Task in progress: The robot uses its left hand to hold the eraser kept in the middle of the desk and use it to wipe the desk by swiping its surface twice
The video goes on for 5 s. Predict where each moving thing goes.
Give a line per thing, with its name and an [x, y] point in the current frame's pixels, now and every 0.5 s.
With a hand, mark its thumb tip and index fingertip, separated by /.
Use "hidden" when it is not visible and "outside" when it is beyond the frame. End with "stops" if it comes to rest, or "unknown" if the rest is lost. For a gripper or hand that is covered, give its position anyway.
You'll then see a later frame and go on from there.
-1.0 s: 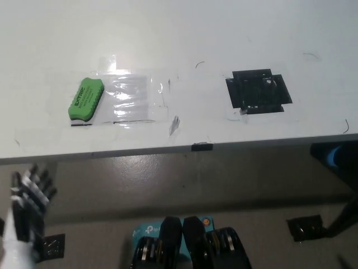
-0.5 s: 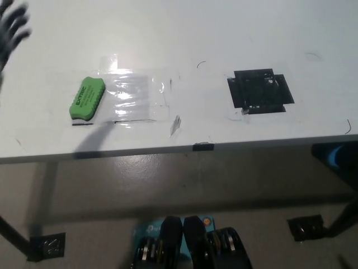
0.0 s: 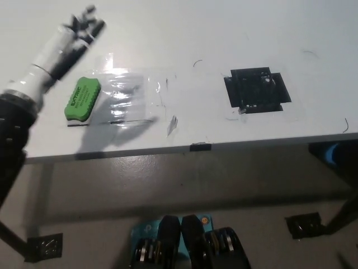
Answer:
left robot hand: [103, 23]/[93, 8] [136, 100]/[112, 81] [129, 128]/[105, 97] [117, 109]/[96, 66] [101, 89]/[78, 39] [124, 104]/[102, 59] [121, 115]/[100, 73] [128, 135]/[106, 98] [133, 122]/[106, 92] [128, 112]/[102, 87] [138, 120]/[110, 92]

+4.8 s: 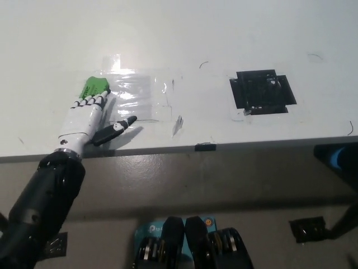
green eraser: [91, 99] [93, 99] [143, 98] [201, 103] [212, 103] [201, 99] [126, 97] [87, 103] [79, 105] [86, 113] [77, 114]
left robot hand: [136, 118]/[109, 91] [140, 123]/[113, 94] [189, 122]/[161, 93] [247, 133]/[221, 100] [256, 141]/[233, 104] [242, 142]/[222, 103] [172, 122]/[144, 92] [136, 117]/[104, 93] [128, 118]/[95, 95] [139, 97]/[106, 58] [142, 0]/[92, 0]

